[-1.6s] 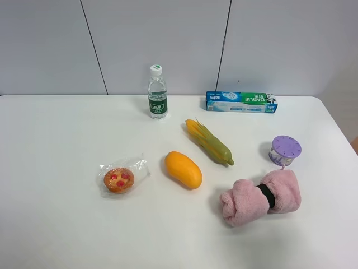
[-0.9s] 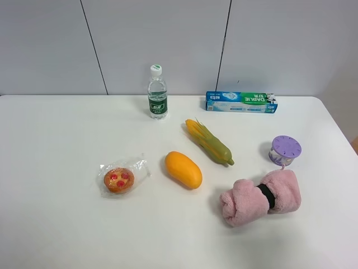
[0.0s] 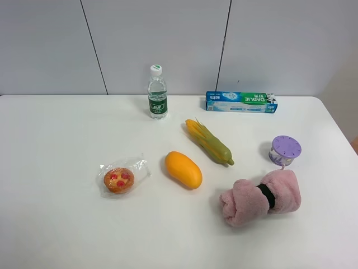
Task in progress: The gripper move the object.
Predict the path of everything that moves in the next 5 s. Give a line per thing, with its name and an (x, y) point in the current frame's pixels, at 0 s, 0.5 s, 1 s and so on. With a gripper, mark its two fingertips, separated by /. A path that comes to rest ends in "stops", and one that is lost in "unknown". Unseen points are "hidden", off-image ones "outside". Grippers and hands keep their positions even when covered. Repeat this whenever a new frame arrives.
small round container with purple lid: (285, 151) (285, 151) (285, 151) (285, 151) (285, 151) (285, 151) (285, 151) (284, 151) (282, 151) (288, 127) (264, 96)
black robot gripper: outside outside outside (291, 136)/(338, 131) (285, 135)/(329, 131) (278, 134)/(320, 132) (271, 145)/(311, 142) (267, 156)/(303, 153) (268, 156)/(298, 153) (274, 133)/(304, 129) (253, 108)/(279, 103)

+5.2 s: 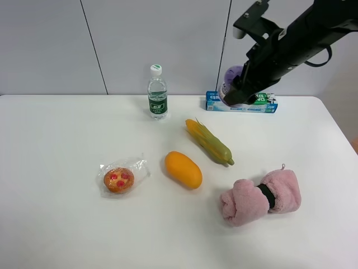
small round container with purple lid: (235, 86) (182, 88) (140, 109) (146, 124) (150, 135) (152, 138) stops
black robot gripper: (228, 103)/(249, 99) (175, 105)/(195, 100) (132, 121)/(152, 110) (137, 135)/(156, 123) (141, 146)/(160, 132) (144, 149)/(162, 135) (142, 151)/(166, 132) (139, 123)/(169, 100) (156, 67)/(195, 45) (254, 22)/(303, 9) outside

